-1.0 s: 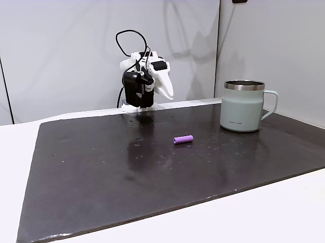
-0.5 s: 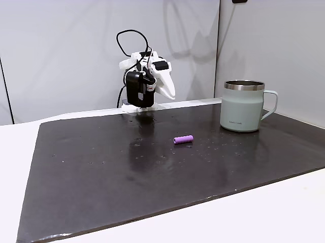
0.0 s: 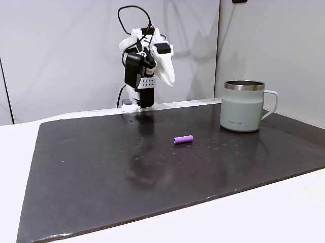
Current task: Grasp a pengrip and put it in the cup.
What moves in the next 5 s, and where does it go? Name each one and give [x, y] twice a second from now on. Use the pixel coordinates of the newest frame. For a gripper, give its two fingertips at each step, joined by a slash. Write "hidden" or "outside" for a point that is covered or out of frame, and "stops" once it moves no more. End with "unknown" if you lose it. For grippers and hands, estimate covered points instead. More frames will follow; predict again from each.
purple pen grip: [183, 139] [183, 139] [183, 139] [183, 139] [183, 139] [183, 139] [183, 135] [183, 123] [187, 76] [201, 54] [227, 59]
white robot gripper: [173, 83]/[172, 86] [187, 71]/[180, 81] [189, 91]/[181, 94] [192, 116]/[182, 112] [188, 135]/[179, 128] [184, 145]/[175, 136] [184, 141]/[176, 133] [181, 128]/[177, 122] [185, 78]/[182, 75] [199, 55]/[195, 53] [227, 59]/[221, 59]

